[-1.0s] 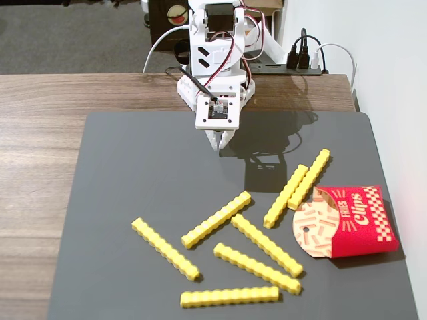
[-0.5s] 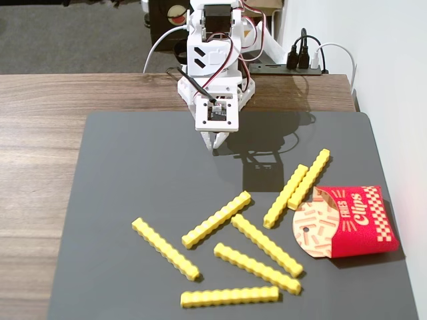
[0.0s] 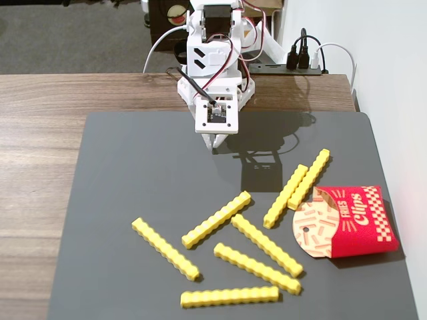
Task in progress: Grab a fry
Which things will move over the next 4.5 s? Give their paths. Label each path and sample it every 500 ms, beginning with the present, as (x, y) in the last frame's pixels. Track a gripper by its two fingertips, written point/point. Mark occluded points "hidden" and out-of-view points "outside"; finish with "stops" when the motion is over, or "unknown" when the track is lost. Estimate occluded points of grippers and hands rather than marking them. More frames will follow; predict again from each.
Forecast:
yellow crinkle fry: (216, 220) (216, 220) (216, 220) (216, 220) (216, 220) (216, 220) (213, 215) (203, 192) (194, 168) (186, 150)
gripper: (211, 146)/(212, 146) (203, 136)/(204, 136) (198, 141)/(198, 141) (223, 160)/(226, 161) (232, 188)/(252, 200) (237, 197)/(255, 208) (237, 199)/(241, 202) (234, 188)/(238, 191) (204, 143)/(209, 144) (193, 125)/(198, 126)

